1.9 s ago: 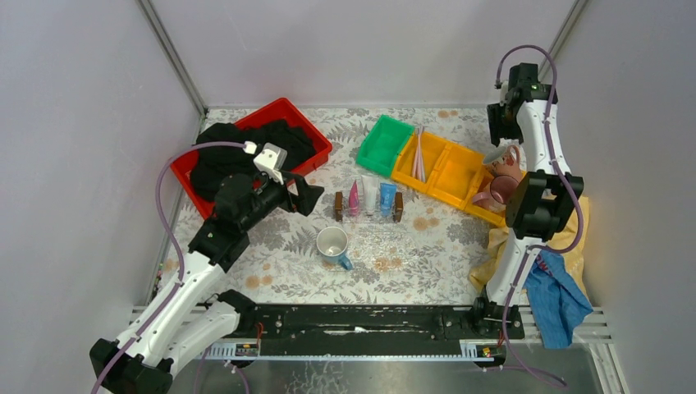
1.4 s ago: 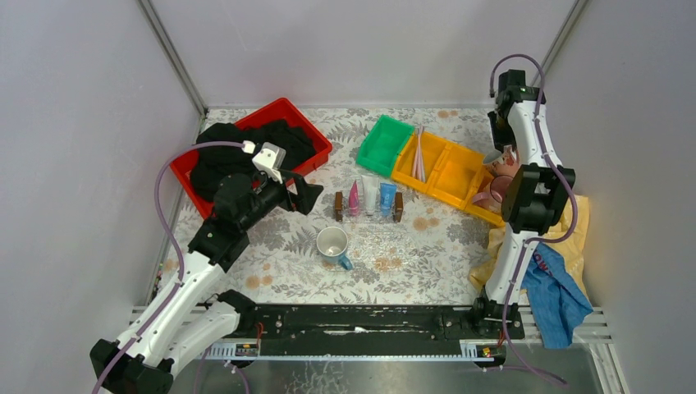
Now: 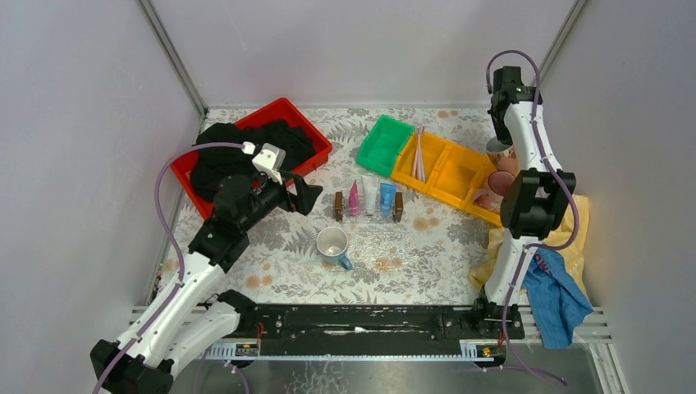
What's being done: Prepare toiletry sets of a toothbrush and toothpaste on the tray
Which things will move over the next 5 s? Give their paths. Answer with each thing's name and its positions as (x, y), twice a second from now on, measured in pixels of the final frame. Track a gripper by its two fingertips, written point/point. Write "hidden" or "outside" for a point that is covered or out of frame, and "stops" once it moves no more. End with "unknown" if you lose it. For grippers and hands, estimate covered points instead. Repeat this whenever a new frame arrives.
salmon mug with white interior: (502, 152) (502, 138) (479, 148) (460, 161) (462, 164) (462, 163) (461, 161) (454, 174) (447, 187) (440, 201) (414, 221)
robot's left gripper: (294, 173)/(322, 185) (294, 172)/(321, 184) (312, 168)/(331, 176) (392, 180)/(417, 183) (427, 163)/(464, 162) (437, 165)/(457, 167) (436, 160)/(436, 160) (430, 164)/(430, 164) (425, 173)/(425, 173) (426, 188)/(426, 188) (400, 209)/(400, 209)
robot's right gripper: (515, 144)/(517, 143) (517, 129)/(519, 128) (489, 133)/(491, 133) (468, 156)/(470, 155) (469, 159)/(471, 158) (470, 159)/(472, 158) (465, 159)/(468, 157) (458, 165)/(460, 164) (447, 175)/(455, 171) (432, 198)/(446, 185) (430, 219)/(440, 193)

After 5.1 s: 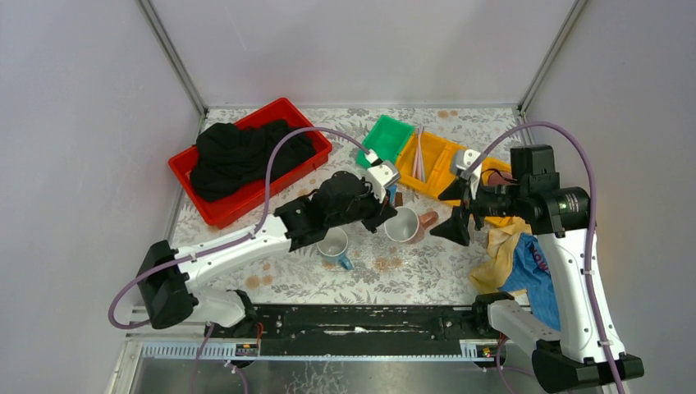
salmon mug with white interior: (406, 226) (396, 240) (399, 241) (404, 258) (398, 248) (376, 245) (372, 235) (368, 232) stops
robot's left gripper: (397, 211)/(397, 211) (393, 223)/(393, 223) (398, 223)/(398, 223) (391, 203)/(402, 230) (326, 183)/(352, 211) (290, 181)/(323, 199) (278, 178)/(311, 194) stops
robot's right gripper: (431, 230)/(438, 198) (433, 260)/(429, 225) (422, 255)/(419, 240) (421, 257)/(420, 251) (415, 251)/(416, 246) (389, 251)/(391, 247) (383, 244)/(386, 240) (378, 241)/(381, 238) (377, 239)/(380, 236) (376, 241)/(379, 239) (372, 245)/(378, 241)

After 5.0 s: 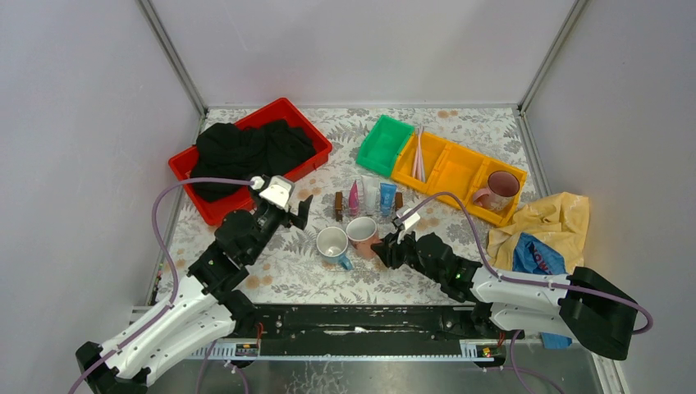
robot's left gripper: (281, 177)/(313, 194) (280, 177)/(312, 194) (280, 177)/(312, 194) (280, 177)/(312, 194) (281, 178)/(313, 194) (300, 178)/(327, 192) (314, 195)/(336, 203) (317, 197)/(339, 205) stops
robot's right gripper: (372, 245)/(378, 241) (370, 251)/(377, 244) (371, 261)/(381, 251) (371, 264)/(389, 247) (385, 262)/(396, 230) (435, 190)/(453, 166) (502, 173)/(531, 170) (522, 183)/(543, 185) (513, 184)/(528, 184) (510, 188)/(518, 188) (512, 188)/(518, 188)

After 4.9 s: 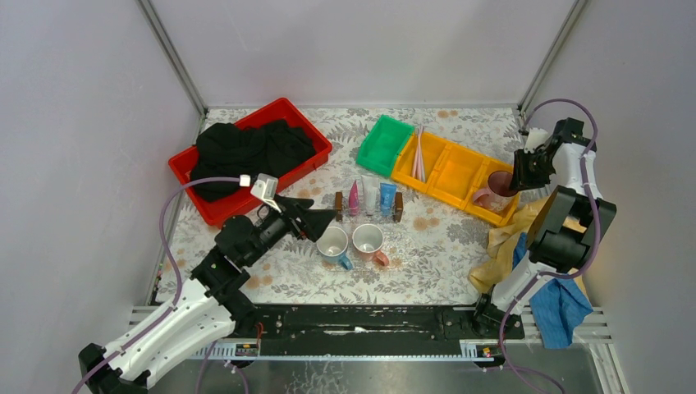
dusty pink mug: (499, 190) (500, 190) (503, 187) (510, 174) (495, 169) (457, 186) (434, 216) (417, 237) (408, 240) (403, 240) (402, 239)
robot's right gripper: (510, 189)/(517, 189) (515, 187)/(517, 187) (518, 185)/(520, 185) (530, 166)/(532, 166) (521, 156)/(523, 155) (462, 174)/(463, 173) (430, 208)/(430, 206) (413, 220)/(413, 218) (407, 224)/(406, 222) (402, 224)/(402, 222) (401, 224)/(401, 222)

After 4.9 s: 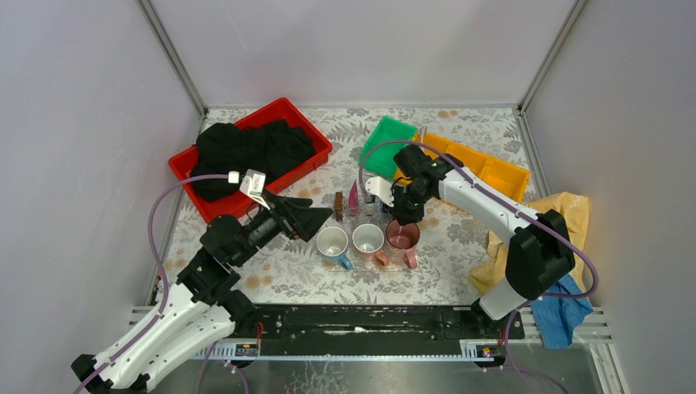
robot's left gripper: (314, 201)/(333, 209) (314, 201)/(333, 208) (317, 193)/(337, 201) (299, 140)/(326, 149) (295, 150)/(321, 157) (290, 153)/(317, 160) stops
robot's right gripper: (401, 224)/(401, 222) (401, 229)/(401, 215) (419, 209)/(424, 191) (428, 159)/(442, 148) (430, 144)/(442, 140) (422, 147)/(430, 145) (420, 148)/(425, 147) (419, 150)/(424, 149) (420, 150)/(422, 149) (420, 150)/(420, 150) (426, 141)/(426, 141)

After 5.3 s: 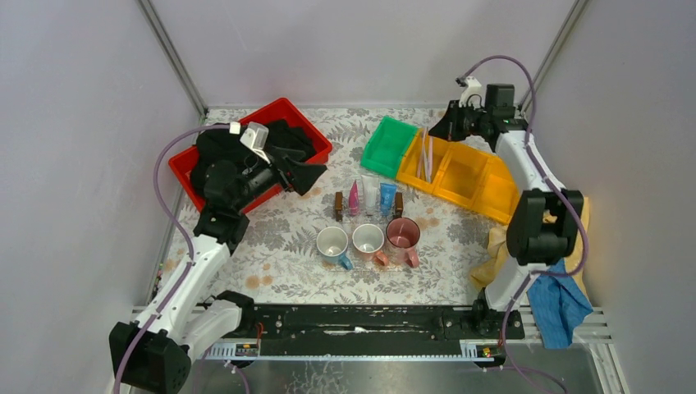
pink toothbrush: (430, 152) (425, 133) (427, 149) (427, 162) (409, 173) (376, 178) (363, 177) (366, 175) (360, 185) (349, 203) (339, 218)
robot's left gripper: (305, 151)/(325, 163) (365, 165)/(370, 183) (414, 168)/(423, 180) (430, 172)/(435, 180) (430, 179)/(430, 179) (388, 186)/(388, 186) (381, 178)/(381, 178) (380, 174)/(384, 182) (372, 155)/(375, 164) (375, 171)/(375, 171) (347, 213)/(347, 213)
robot's right gripper: (430, 133)/(430, 133) (426, 119)/(426, 119) (429, 141)/(429, 141) (425, 154)/(425, 154) (421, 160)/(420, 159) (413, 193)/(405, 171) (380, 216)/(374, 198) (372, 207)/(372, 207) (373, 212)/(373, 212) (375, 223)/(370, 203) (404, 205)/(409, 183)

